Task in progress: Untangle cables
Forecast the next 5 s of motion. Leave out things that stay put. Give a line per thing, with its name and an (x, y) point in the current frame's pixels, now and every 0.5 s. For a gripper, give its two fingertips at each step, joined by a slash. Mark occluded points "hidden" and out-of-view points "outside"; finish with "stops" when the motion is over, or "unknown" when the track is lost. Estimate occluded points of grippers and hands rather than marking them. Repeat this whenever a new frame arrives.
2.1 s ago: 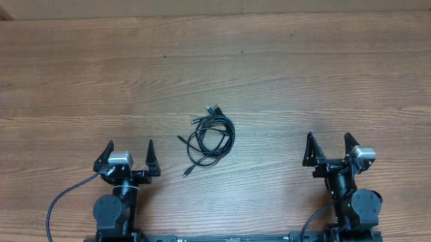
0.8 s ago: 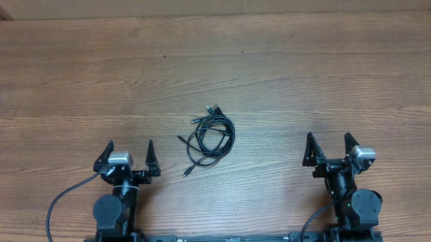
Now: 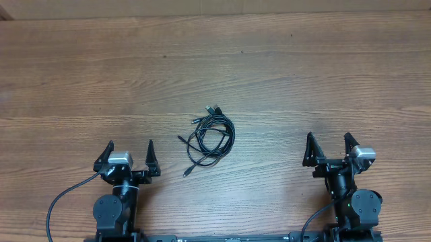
robot's left gripper: (114, 142)/(150, 141) (114, 142)/(150, 141) (116, 143)/(151, 142) (116, 144)/(151, 143) (117, 146)/(152, 145) (120, 142)/(154, 141) (123, 141)/(156, 141) (122, 143)/(156, 143) (112, 130)/(150, 130) stops

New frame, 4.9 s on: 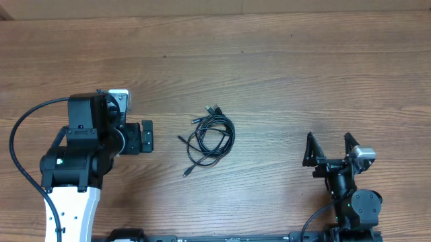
robot's left gripper: (113, 129)/(151, 129) (116, 130)/(154, 131) (132, 131)/(166, 133) (143, 130)/(175, 132) (162, 127)/(193, 132) (179, 123)/(209, 132) (195, 130)/(223, 145) (195, 128)/(223, 143) (200, 132)/(227, 148) (213, 132)/(241, 148) (224, 139)/(250, 155)

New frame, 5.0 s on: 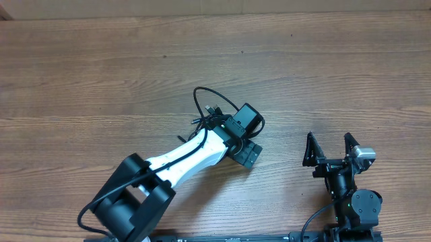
black cable bundle: (211, 138) (211, 138) (211, 139) (213, 140) (217, 138) (224, 129) (228, 114) (229, 98) (229, 82) (229, 68) (226, 65)
robot's left gripper: (224, 139)/(250, 155) (226, 141)/(250, 154) (226, 141)/(249, 153) (236, 146)/(239, 147) (236, 154)/(236, 154) (244, 142)/(244, 143) (253, 121)/(254, 121) (258, 111)/(259, 111) (258, 87)/(258, 87) (240, 64)/(240, 64) (233, 77)/(233, 77)
robot's right gripper: (312, 134)/(345, 134) (312, 134)/(345, 134) (312, 134)/(345, 134) (312, 134)/(345, 134) (312, 134)/(345, 134) (312, 134)/(345, 134) (312, 134)/(345, 134) (316, 133)/(351, 135) (310, 134)/(343, 133) (305, 135)/(331, 133) (284, 121)/(304, 116)

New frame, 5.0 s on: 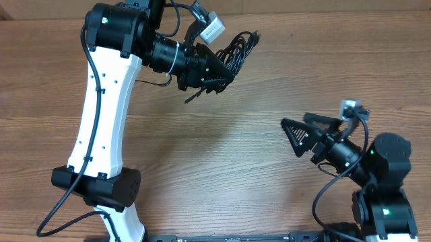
black cable bundle: (226, 65) (226, 61) (229, 66) (231, 70) (230, 72) (229, 74) (228, 74) (232, 79) (239, 88) (250, 93) (262, 94)
robot's left gripper: (233, 77)/(233, 77) (229, 79)/(229, 79) (241, 94)/(241, 94) (236, 94)/(236, 95) (229, 93)/(229, 93) (227, 96)/(227, 96) (227, 96)/(227, 96) (233, 102)/(233, 102) (237, 112)/(237, 112) (244, 113)/(244, 113) (260, 114)/(260, 115)
robot's right gripper: (284, 121)/(304, 116) (280, 117)/(290, 115) (286, 104)/(292, 106) (281, 90)/(286, 105) (276, 95)/(283, 104) (275, 96)/(282, 104) (275, 97)/(282, 104) stops

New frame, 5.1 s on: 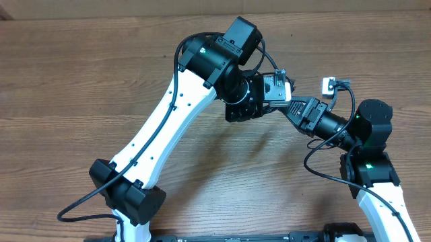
black cable bundle: (264, 94) (265, 94) (267, 92) (267, 92) (265, 93) (264, 93) (263, 93) (261, 92) (263, 90) (261, 82) (260, 87)
robot's left gripper: (260, 114)/(260, 114) (262, 115)/(262, 115) (265, 117)/(265, 117) (266, 116)/(266, 116) (270, 112)/(270, 113) (274, 108)/(274, 108) (275, 104)/(275, 104) (277, 97)/(277, 97) (279, 79)/(279, 79) (276, 64)/(276, 65) (276, 68)/(276, 69)
robot's right gripper: (276, 100)/(279, 104) (277, 101)/(279, 103) (278, 102)/(278, 102) (278, 102)/(278, 102) (282, 98)/(282, 98) (285, 95)/(285, 96) (285, 94)/(286, 96) (283, 97)/(284, 98) (282, 97)/(284, 99) (282, 100)/(284, 102) (280, 97)/(286, 104)

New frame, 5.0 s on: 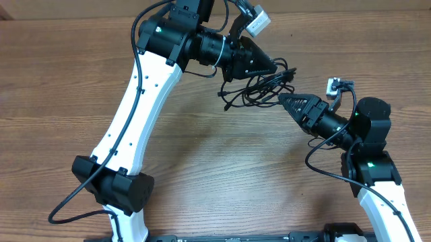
black cable bundle: (260, 87) (258, 85) (256, 83) (254, 81) (248, 90) (257, 109) (262, 111) (250, 98) (261, 112) (264, 117) (269, 125)
robot's left gripper: (276, 68)/(276, 69) (284, 75)/(284, 75) (277, 69)/(277, 70) (260, 56)/(260, 56) (266, 73)/(266, 73) (286, 95)/(286, 95) (291, 87)/(292, 87) (276, 71)/(276, 72) (285, 77)/(285, 77) (294, 86)/(294, 86) (300, 93)/(300, 93)
robot's right gripper: (280, 97)/(286, 104) (284, 99)/(294, 112) (291, 102)/(303, 117) (294, 106)/(307, 122) (281, 94)/(291, 104) (277, 99)/(285, 108) (287, 102)/(300, 119) (289, 99)/(304, 115) (283, 107)/(296, 106) (274, 111)/(289, 101) (281, 106)/(283, 105)

